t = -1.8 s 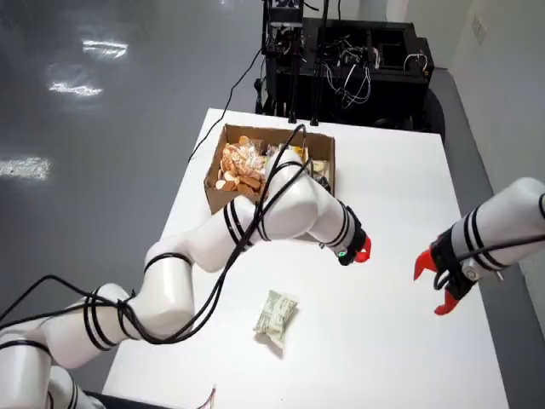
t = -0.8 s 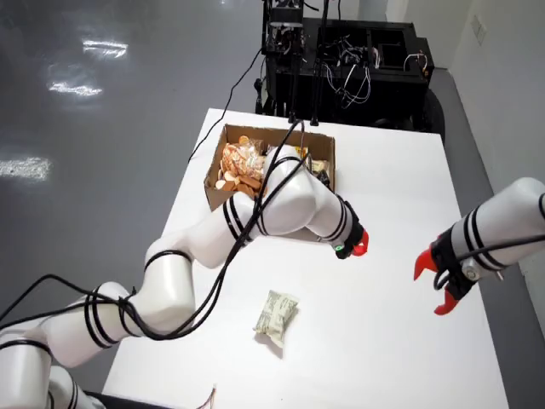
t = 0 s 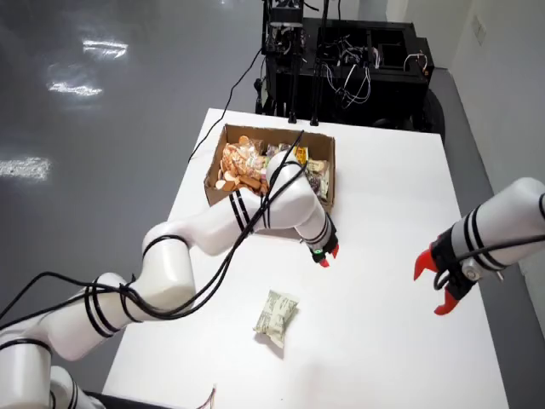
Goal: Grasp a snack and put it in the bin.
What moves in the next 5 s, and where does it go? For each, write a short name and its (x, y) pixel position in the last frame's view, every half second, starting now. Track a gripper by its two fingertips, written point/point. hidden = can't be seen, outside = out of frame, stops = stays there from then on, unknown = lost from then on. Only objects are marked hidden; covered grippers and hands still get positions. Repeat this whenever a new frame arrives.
pale green snack packet: (277, 317) (277, 317) (277, 317) (277, 317) (277, 316) (279, 317) (281, 317) (284, 318) (293, 317) (308, 267) (324, 205)
left gripper: (329, 266)/(336, 259) (270, 272)/(297, 262) (252, 280)/(280, 278) (255, 293)/(284, 301) (262, 300)/(289, 310) (267, 306)/(290, 315) (272, 313)/(290, 320) (277, 319)/(290, 325) (287, 320)/(299, 326) (305, 269)/(315, 274) (324, 204)/(332, 209)

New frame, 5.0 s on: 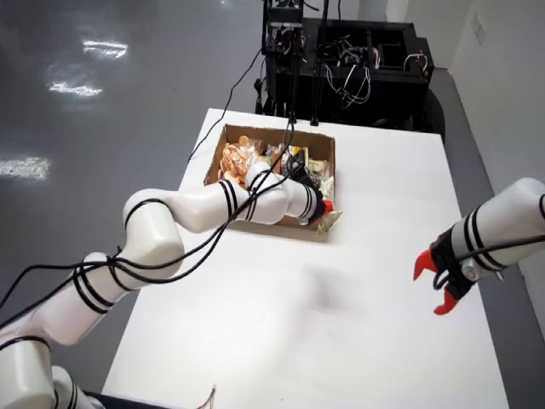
pale green snack packet: (324, 205) (317, 163) (295, 137) (290, 160) (287, 178) stops
left gripper: (324, 204)/(332, 209) (316, 164)/(324, 167) (293, 133)/(301, 135) (288, 132)/(297, 136) (284, 132)/(293, 136) (287, 158)/(291, 160) (284, 203)/(288, 199) (293, 242)/(297, 238) (281, 267)/(284, 263) (277, 287)/(279, 284) (280, 284)/(283, 280)

